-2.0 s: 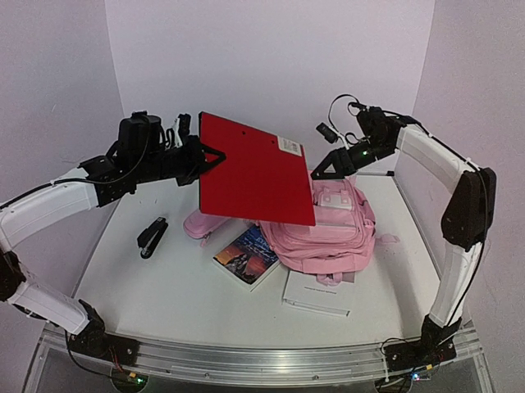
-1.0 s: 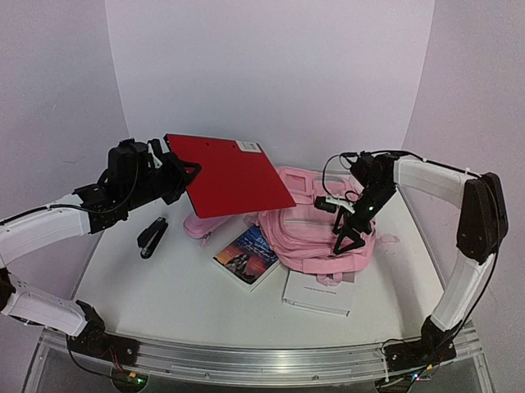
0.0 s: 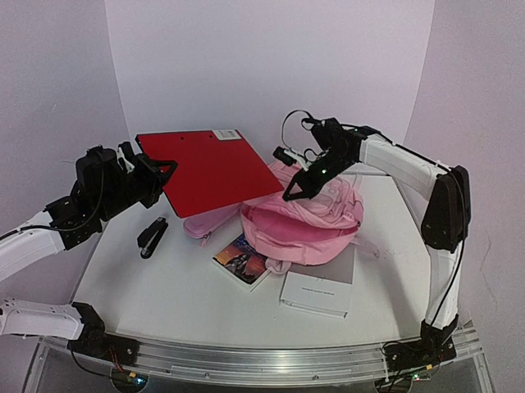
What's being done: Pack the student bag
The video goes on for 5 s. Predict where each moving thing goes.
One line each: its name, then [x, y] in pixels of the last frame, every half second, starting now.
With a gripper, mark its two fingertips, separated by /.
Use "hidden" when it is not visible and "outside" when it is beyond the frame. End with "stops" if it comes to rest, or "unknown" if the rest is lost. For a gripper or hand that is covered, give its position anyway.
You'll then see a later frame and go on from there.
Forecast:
red folder: [211, 170] [215, 181] [236, 207] [266, 197] [287, 178] [306, 174] [310, 179] stops
pink backpack: [304, 214] [300, 203] [302, 198] [302, 195] [301, 188] [303, 180] [304, 168] [304, 170] stops
robot's left gripper: [174, 165]/[175, 164] [172, 172]/[172, 172] [202, 202]/[202, 201] [231, 191]/[231, 190] [260, 177]/[260, 176] [280, 171]/[287, 160] [264, 178]/[281, 164] [270, 175]/[275, 170] [278, 181]/[297, 168] [243, 156]/[272, 149] [319, 227]/[340, 244]
robot's right gripper: [286, 197]/[287, 197] [294, 152]/[294, 152] [293, 139]/[293, 139] [297, 134]/[297, 134] [297, 125]/[297, 125] [308, 111]/[308, 111] [325, 99]/[325, 99] [321, 102]/[321, 102] [328, 96]/[328, 97] [328, 102]/[328, 102] [326, 106]/[326, 106]

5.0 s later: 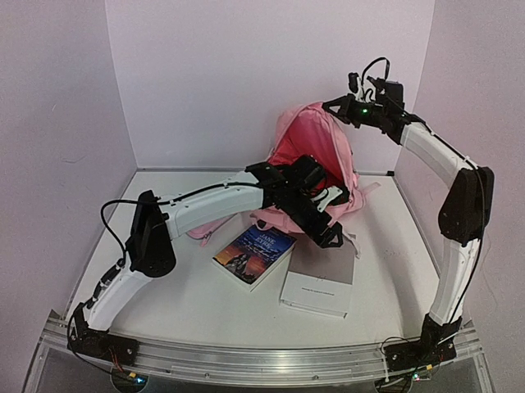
red folder: [308, 183] [304, 193] hidden hidden hidden hidden hidden hidden hidden hidden hidden
pink backpack: [306, 173] [305, 185] [307, 204] [303, 205] [301, 205] [297, 204] stops
grey and white book: [320, 273] [320, 273] [322, 276] [322, 276] [316, 275] [302, 274] stops
robot's left gripper: [319, 227]/[340, 244] [321, 248]/[337, 271] [283, 227]/[310, 244] [243, 236]/[274, 246] [219, 246]/[249, 241] [247, 286]/[274, 281] [253, 275]/[279, 268] [281, 267]/[303, 264] [266, 275]/[290, 272] [272, 273]/[295, 271] [257, 269]/[282, 267]
robot's right gripper: [326, 106]/[326, 106] [323, 123]/[323, 124] [324, 159]/[338, 165] [379, 259]/[382, 238] [362, 288]/[359, 265] [339, 297]/[336, 272] [341, 288]/[341, 261] [352, 255]/[361, 246] [353, 243]/[368, 255] [350, 262]/[366, 282] [347, 262]/[363, 281]

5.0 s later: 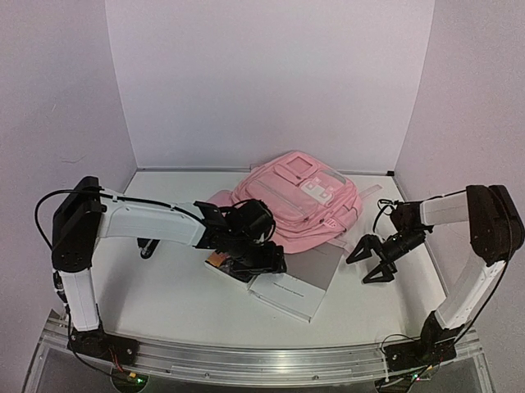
grey and white book: [301, 273] [306, 274] [315, 276] [322, 279] [329, 282] [328, 278] [294, 242] [290, 244] [296, 244] stops
robot's left gripper: [260, 272]/[285, 270] [266, 278]/[288, 277] [282, 286]/[298, 284] [296, 286]/[298, 286] [295, 311]/[297, 311] [305, 297]/[306, 297] [270, 252]/[271, 253] [263, 249]/[263, 249] [270, 242]/[270, 242] [269, 241]/[269, 242] [264, 240]/[264, 240]
robot's right gripper: [347, 261]/[364, 281] [345, 262]/[361, 280] [343, 266]/[357, 283] [340, 272]/[354, 286] [350, 256]/[366, 272] [350, 250]/[361, 267] [333, 228]/[337, 239] [326, 219]/[334, 221] [341, 214]/[338, 198] [333, 219]/[328, 207] [328, 215]/[326, 209]

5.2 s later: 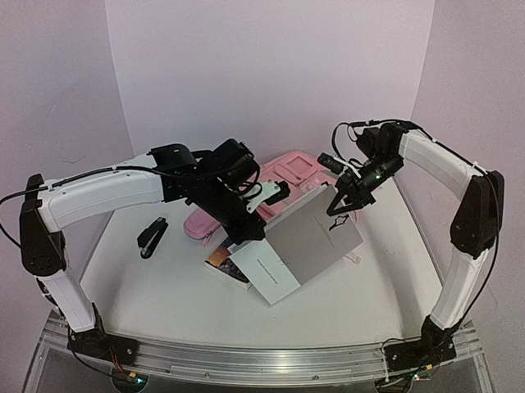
grey and white book: [296, 242] [285, 226] [278, 192] [272, 161] [269, 160] [266, 161] [229, 173] [176, 170] [163, 181] [166, 188] [189, 198]
robot's left gripper: [263, 238]/[263, 238] [251, 221]/[270, 237] [189, 184]/[217, 175] [204, 187]/[221, 166] [212, 174]/[218, 152] [218, 162]/[219, 157] [188, 177]/[190, 171] [144, 181]/[145, 176] [132, 190]/[134, 185] [133, 195]/[135, 190] [152, 208]/[154, 203]
robot's right gripper: [328, 212]/[326, 209] [321, 203]/[320, 201] [316, 148]/[316, 150] [312, 143]/[312, 146] [311, 140]/[310, 143] [308, 138]/[307, 147] [306, 151]/[322, 159] [267, 195]/[279, 186] [255, 210]/[264, 203] [257, 216]/[258, 215] [266, 173]/[266, 173]

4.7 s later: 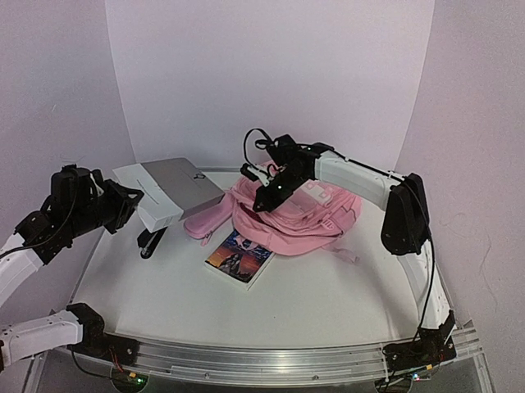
red folder: hidden [295, 201] [297, 202] [301, 200] [313, 195] hidden hidden hidden hidden hidden hidden
pink backpack: [295, 205] [295, 199] [295, 198] [298, 194] [310, 189] [320, 198] [329, 207] [336, 213] stops
grey and white book: [168, 192] [203, 202] [248, 190] [291, 180] [322, 180] hidden hidden hidden hidden hidden hidden
robot's left gripper: [139, 198]/[141, 193] [168, 206]/[169, 201] [209, 197]/[210, 193] [262, 182]/[263, 179] [295, 184]/[297, 180] [272, 189]/[293, 171] [222, 225]/[248, 210] [200, 262]/[227, 244] [216, 243]/[246, 230] [213, 238]/[243, 228] [207, 264]/[233, 257]
robot's right gripper: [257, 208]/[257, 208] [279, 151]/[279, 151] [280, 144]/[280, 144] [285, 136]/[285, 137] [304, 130]/[304, 130] [327, 149]/[327, 149] [348, 189]/[353, 186] [308, 232]/[315, 217] [281, 266]/[290, 254] [267, 262]/[283, 253] [260, 255]/[278, 249]

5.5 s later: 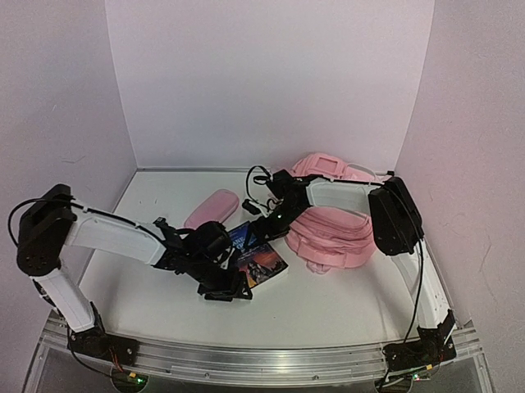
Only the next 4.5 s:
Jane Eyre paperback: [248, 258] [245, 260] [244, 260] [247, 257] [252, 252] [258, 242] [256, 237] [256, 225] [231, 217] [234, 181]
robot's left gripper: [232, 297]/[251, 296] [203, 283]/[221, 273] [229, 281]/[244, 272] [234, 280]/[248, 271] [202, 244]/[227, 226] [187, 258]/[215, 243] [211, 257]/[234, 240] [219, 236]/[226, 228] [206, 222]/[211, 218] [209, 184]/[214, 179]
robot's right gripper: [246, 248]/[262, 241] [252, 254]/[266, 248] [260, 251]/[267, 251] [258, 245]/[261, 246] [264, 241]/[265, 241] [273, 229]/[273, 228] [269, 224]/[269, 223] [269, 217]/[269, 217] [271, 165]/[281, 174] [263, 185]/[274, 202]

